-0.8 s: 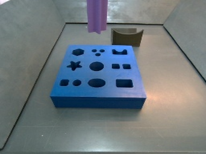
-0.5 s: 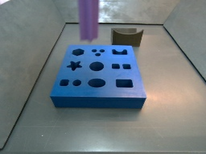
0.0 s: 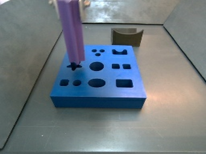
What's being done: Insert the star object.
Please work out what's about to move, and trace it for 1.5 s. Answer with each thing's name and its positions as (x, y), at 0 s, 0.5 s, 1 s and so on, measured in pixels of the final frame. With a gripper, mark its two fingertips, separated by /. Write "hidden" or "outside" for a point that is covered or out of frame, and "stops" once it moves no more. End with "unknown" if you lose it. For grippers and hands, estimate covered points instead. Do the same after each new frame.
purple star peg: (73, 32) (70, 36) (69, 42) (74, 50)
robot gripper: (60, 19)/(82, 22) (58, 24)/(78, 27) (57, 31)/(76, 34) (64, 39)/(82, 42)

